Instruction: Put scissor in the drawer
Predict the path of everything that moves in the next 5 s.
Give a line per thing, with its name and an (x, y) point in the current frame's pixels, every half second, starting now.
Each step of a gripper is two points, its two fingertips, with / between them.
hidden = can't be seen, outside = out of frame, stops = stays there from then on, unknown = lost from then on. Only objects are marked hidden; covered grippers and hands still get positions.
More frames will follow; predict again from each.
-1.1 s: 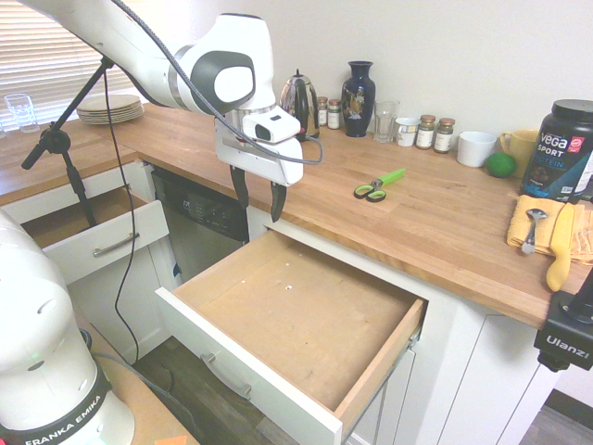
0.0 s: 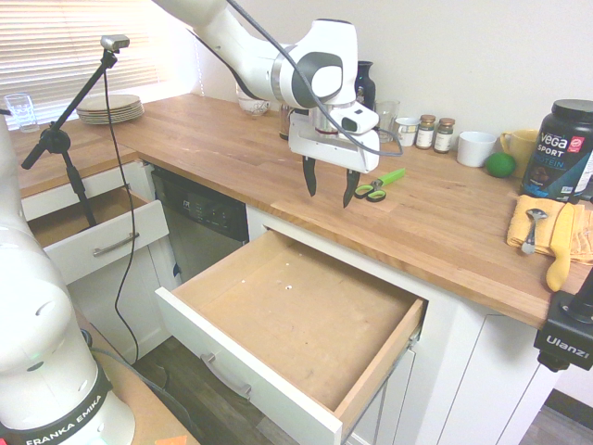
green and black scissors: (378, 186) (378, 186) (378, 186) (378, 186) (378, 186) (378, 186) (377, 186) (376, 187) (376, 186) (376, 174) (360, 160)
gripper: (346, 204)/(316, 193) (370, 191)/(342, 182) (386, 183)/(358, 176) (389, 183)/(363, 175) (386, 185)/(360, 177) (387, 186)/(361, 179) (383, 188)/(361, 181) (380, 187)/(368, 183) (376, 185)/(372, 183) (378, 168)/(373, 167) (370, 157)/(365, 156)

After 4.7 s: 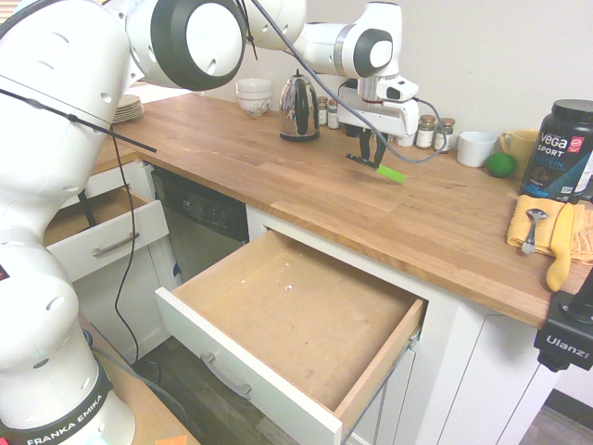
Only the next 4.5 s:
green and black scissors: (376, 168) (349, 155) (319, 162) (283, 209) (277, 262) (285, 288) (285, 311) (289, 319) (291, 324) (292, 328)
gripper: (375, 163)/(370, 161) (361, 153)/(356, 152) (324, 154)/(317, 153) (283, 206)/(276, 204) (276, 260)/(270, 257) (289, 285)/(283, 282) (287, 307)/(282, 304) (288, 310)/(283, 307) (295, 315)/(290, 312) (295, 317)/(291, 314)

